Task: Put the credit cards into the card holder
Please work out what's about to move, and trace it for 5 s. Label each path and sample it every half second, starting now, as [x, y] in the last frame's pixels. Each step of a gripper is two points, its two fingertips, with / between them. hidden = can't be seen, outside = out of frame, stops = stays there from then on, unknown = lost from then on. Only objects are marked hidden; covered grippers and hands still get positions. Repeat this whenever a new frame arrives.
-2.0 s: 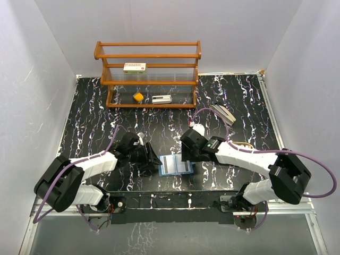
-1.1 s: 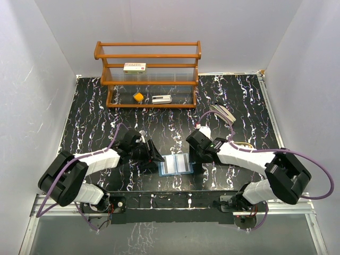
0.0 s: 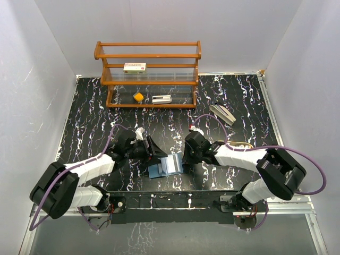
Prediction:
robot's left gripper: [161, 161]/[167, 155] [147, 165]/[157, 160] [146, 166]/[157, 161] [152, 163]/[161, 156] [159, 161]/[166, 154] [161, 161]/[168, 155] [163, 158]/[171, 153] [165, 158]/[170, 155] [166, 157]/[167, 156] [164, 160]/[166, 159] [164, 161]/[166, 161]
robot's right gripper: [182, 161]/[185, 161] [183, 161]/[185, 162] [183, 162]/[184, 162] [182, 162]/[184, 162] [178, 162]/[180, 162] [181, 163]/[183, 163] [181, 162]/[184, 162] [179, 160]/[184, 160] [178, 159]/[184, 159] [177, 160]/[183, 160] [175, 161]/[182, 161]

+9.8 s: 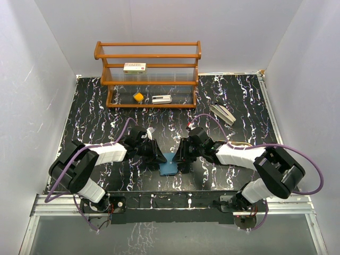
robot's left gripper: [164, 162]/[166, 161] [165, 162]/[166, 161] [165, 162]/[167, 161] [165, 162]/[167, 161] [165, 162]/[167, 161] [165, 162]/[167, 161] [165, 162]/[167, 161] [165, 162]/[166, 161] [154, 157]/[160, 154] [139, 138]/[156, 134] [125, 129]/[142, 127]
robot's right gripper: [173, 160]/[176, 160] [174, 160]/[177, 160] [170, 162]/[173, 162] [170, 161]/[172, 161] [171, 161]/[172, 162] [170, 162]/[172, 162] [170, 163]/[172, 163] [171, 163]/[172, 163] [169, 161]/[172, 161] [174, 144]/[190, 143] [188, 130]/[207, 131]

